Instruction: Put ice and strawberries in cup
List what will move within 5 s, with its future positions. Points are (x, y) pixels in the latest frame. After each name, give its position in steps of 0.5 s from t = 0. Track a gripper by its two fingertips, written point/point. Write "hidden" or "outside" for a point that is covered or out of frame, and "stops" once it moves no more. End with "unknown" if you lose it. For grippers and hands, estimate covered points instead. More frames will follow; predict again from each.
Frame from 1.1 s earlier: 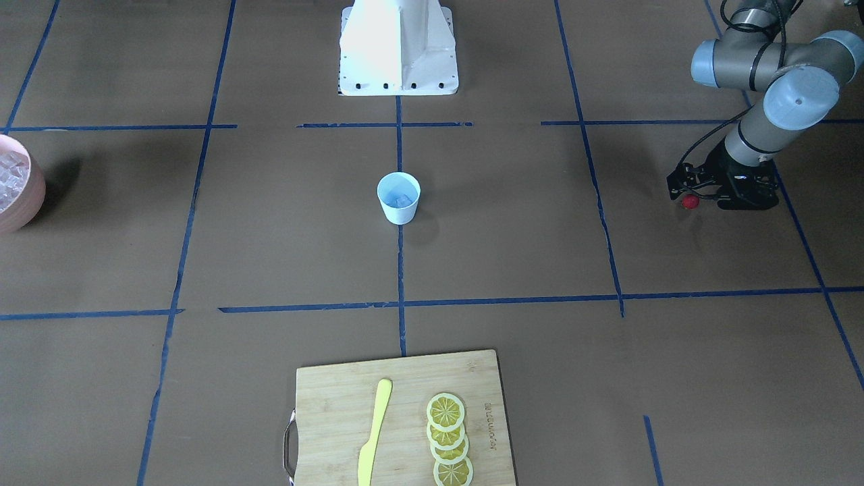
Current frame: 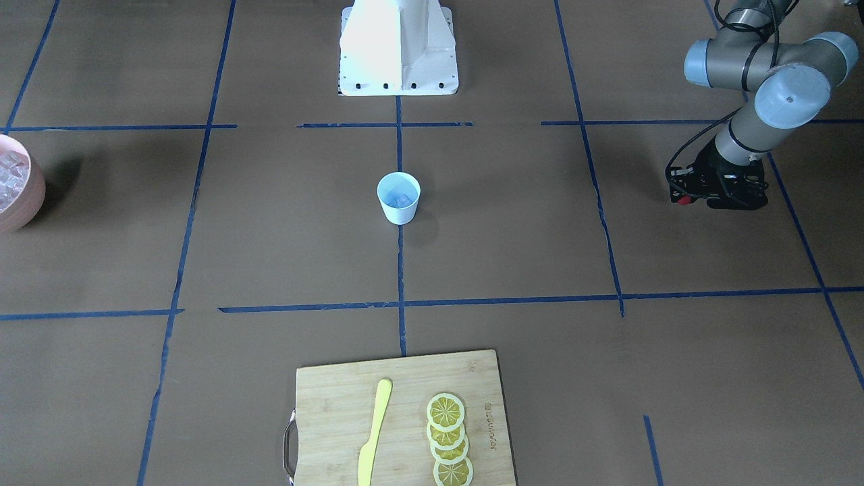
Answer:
red strawberry: (686, 198) (563, 174) (473, 160) (447, 166) (421, 172) (402, 181) (403, 194) stops
robot's left gripper: (688, 200)/(674, 199) (598, 185)/(584, 183) (445, 159)/(430, 157) (402, 164)/(386, 163) (407, 178)/(391, 177) (409, 185)/(394, 184) (416, 186)/(391, 184) (422, 184)/(391, 182) (494, 153)/(461, 150) (644, 119)/(593, 114) (789, 113)/(731, 105)

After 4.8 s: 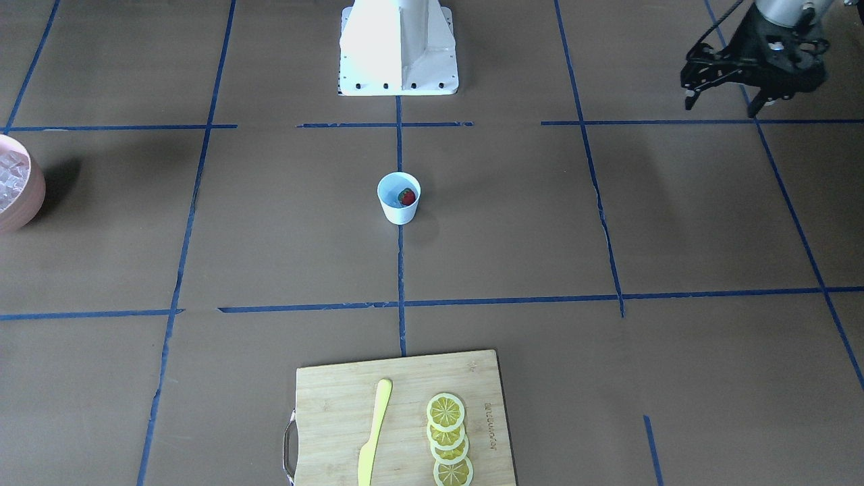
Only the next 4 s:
robot's left gripper: (745, 115)/(688, 108) outside/(811, 105) outside/(818, 104) outside/(823, 96) outside/(848, 98) outside/(861, 102) outside outside outside

